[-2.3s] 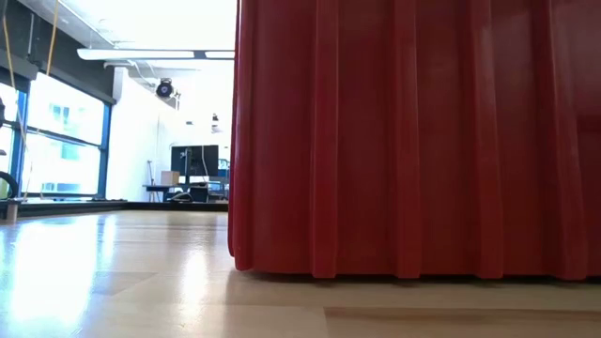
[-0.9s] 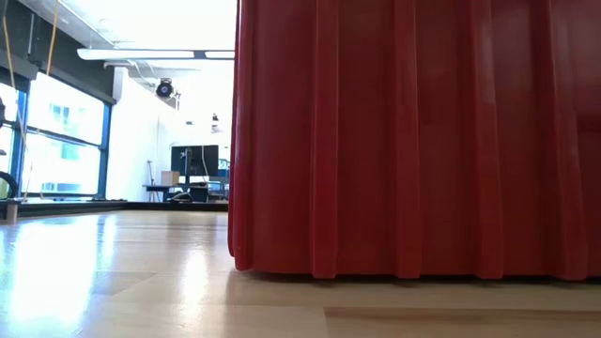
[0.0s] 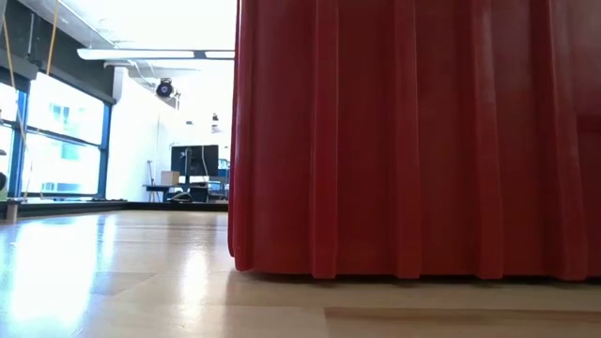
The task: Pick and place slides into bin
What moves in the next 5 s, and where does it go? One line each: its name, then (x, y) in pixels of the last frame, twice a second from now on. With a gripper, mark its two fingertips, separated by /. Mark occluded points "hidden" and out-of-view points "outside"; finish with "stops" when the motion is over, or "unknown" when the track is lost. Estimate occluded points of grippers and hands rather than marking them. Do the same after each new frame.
black robot gripper: outside outside outside outside (209, 20)/(208, 22) (210, 29)/(208, 31) (209, 48)/(208, 50) (201, 66)/(199, 68) (177, 46)/(175, 48) (155, 38)/(153, 41) (141, 50)/(139, 53)

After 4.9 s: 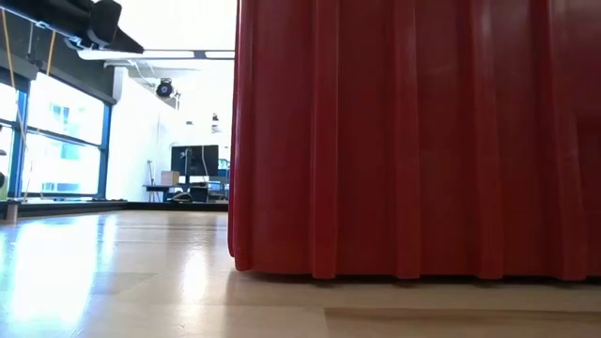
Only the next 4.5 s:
black robot gripper: (143, 49)/(141, 52) (134, 57)/(133, 59) (140, 55)/(139, 57) (151, 78)/(149, 80) (151, 104)/(150, 106) (150, 110)/(149, 112) stops

